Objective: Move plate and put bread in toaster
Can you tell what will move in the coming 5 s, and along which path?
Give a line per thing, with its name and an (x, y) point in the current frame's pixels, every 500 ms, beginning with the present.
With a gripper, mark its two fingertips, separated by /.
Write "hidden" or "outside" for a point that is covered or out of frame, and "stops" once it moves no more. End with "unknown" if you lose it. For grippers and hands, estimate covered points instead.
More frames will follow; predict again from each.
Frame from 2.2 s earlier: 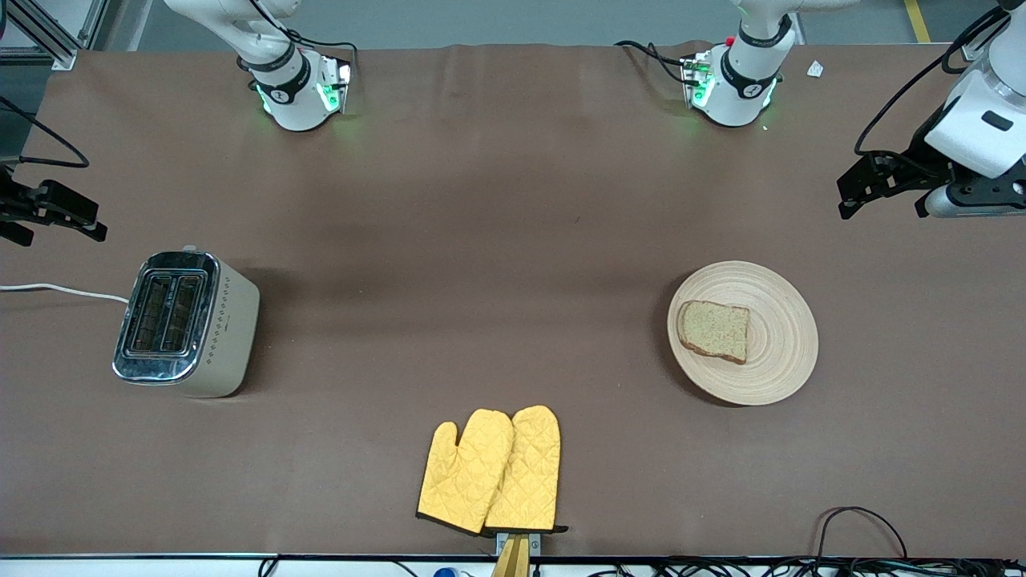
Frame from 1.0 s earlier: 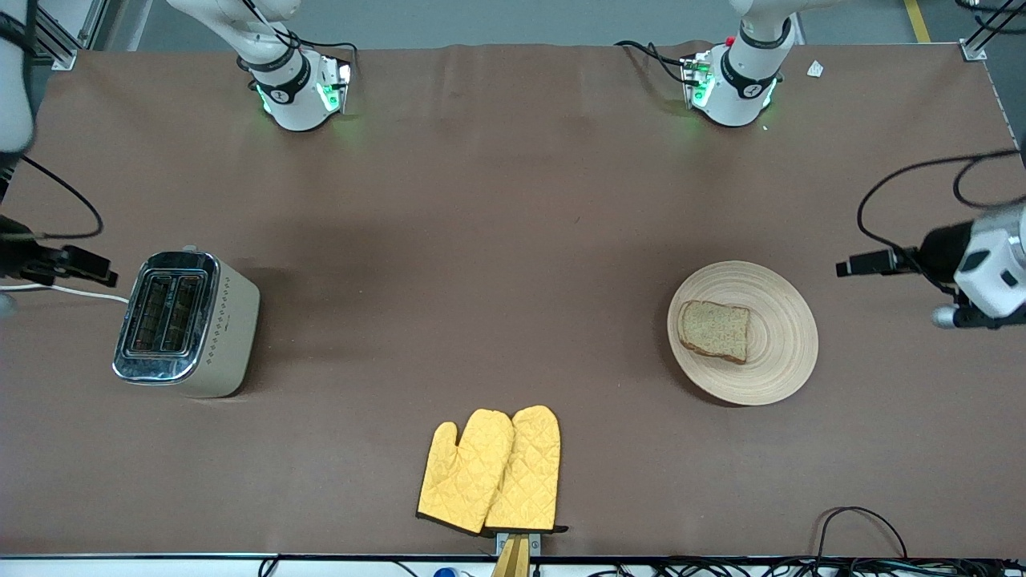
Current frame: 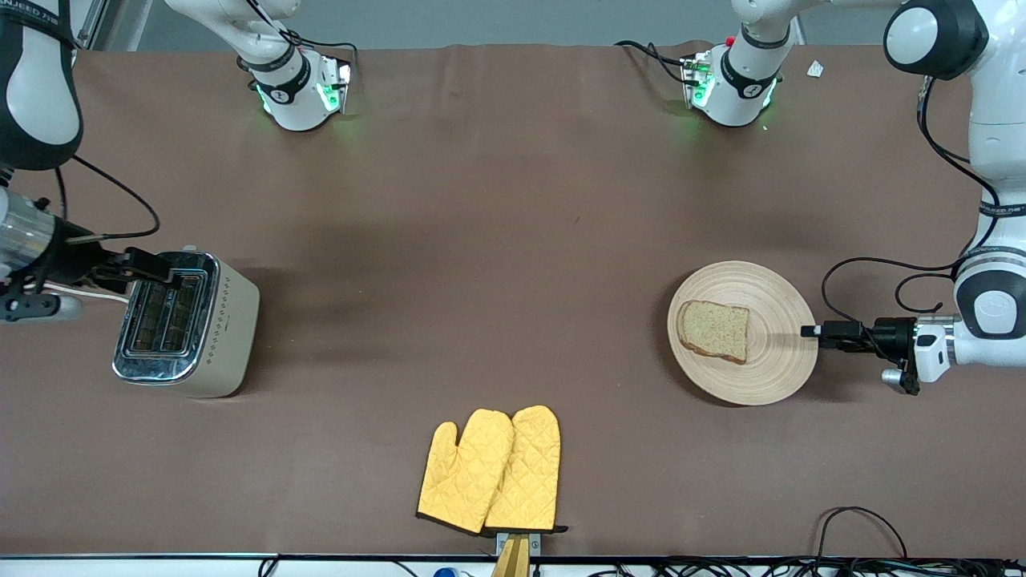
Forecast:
round wooden plate: (742, 332) (735, 329) (715, 330) (628, 340) (490, 336) (442, 315) (433, 312) stops
slice of bread: (713, 330) (706, 327) (687, 326) (601, 336) (466, 336) (418, 313) (410, 309) stops
robot's left gripper: (800, 332)/(814, 341) (790, 334)/(795, 340) (785, 340)/(786, 342) (693, 362)/(694, 364) (542, 346)/(544, 347) (490, 322)/(492, 323) (494, 333)/(507, 339) (589, 358)/(611, 367) (716, 354)/(754, 368) (836, 301)/(893, 313) (848, 246)/(916, 252)
robot's right gripper: (128, 289)/(177, 285) (272, 322)/(309, 322) (324, 338)/(359, 339) (334, 342)/(370, 343) (313, 350)/(347, 354) (310, 345)/(344, 350) (349, 328)/(384, 335) (325, 312)/(363, 321) (355, 290)/(392, 299) (361, 293)/(386, 300) (364, 299)/(387, 305)

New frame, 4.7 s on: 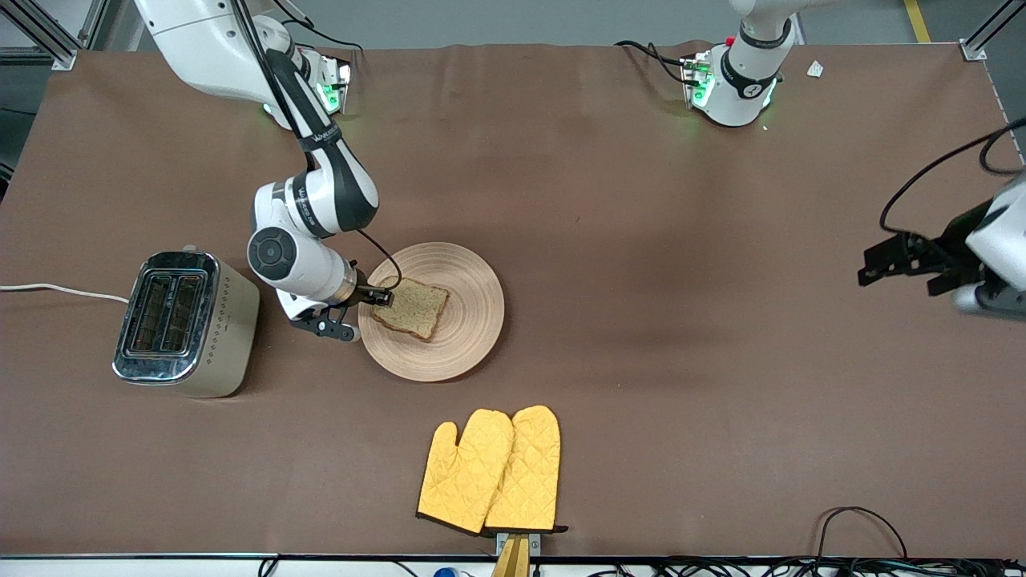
slice of bread: (409, 308) (409, 308) (389, 308) (363, 308) (337, 308) hidden hidden (119, 279) (130, 293) (143, 304) hidden
robot's left gripper: (862, 280)/(926, 289) (841, 237)/(909, 244) (856, 227)/(925, 233) (849, 227)/(919, 233) (859, 229)/(929, 232) (864, 231)/(934, 229) (860, 231)/(931, 229) stops
robot's right gripper: (363, 296)/(386, 302) (365, 299)/(387, 305) (373, 300)/(381, 302) (375, 301)/(377, 301) (336, 294)/(337, 294) (226, 283)/(228, 283) (119, 267)/(121, 267) (102, 288)/(104, 288) (111, 307)/(113, 307) (125, 326)/(127, 325) (116, 331)/(126, 330)

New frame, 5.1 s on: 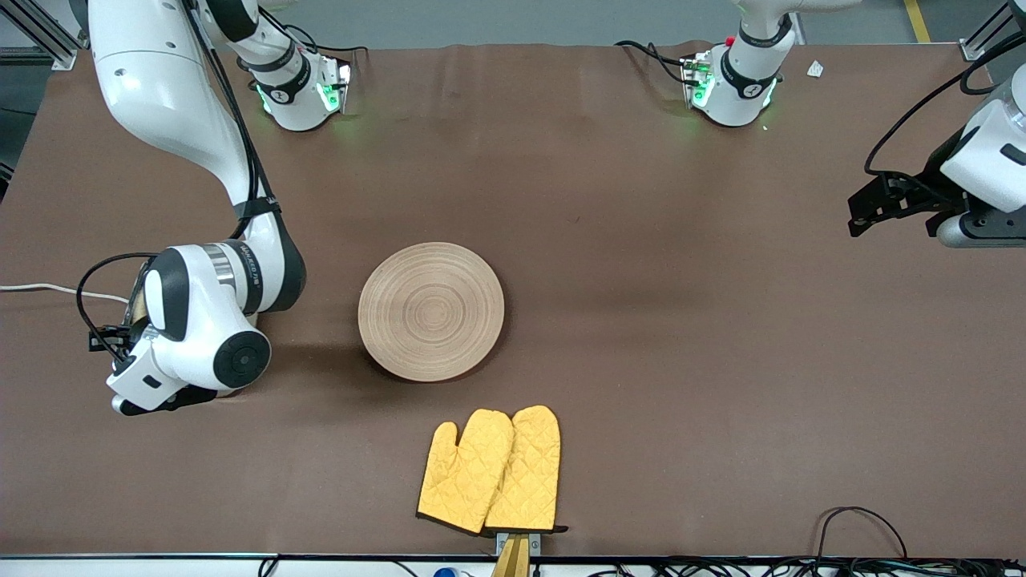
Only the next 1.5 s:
robot's right gripper: (106, 331)/(132, 329) (105, 333)/(171, 329) (70, 294)/(149, 300) outside/(62, 243)

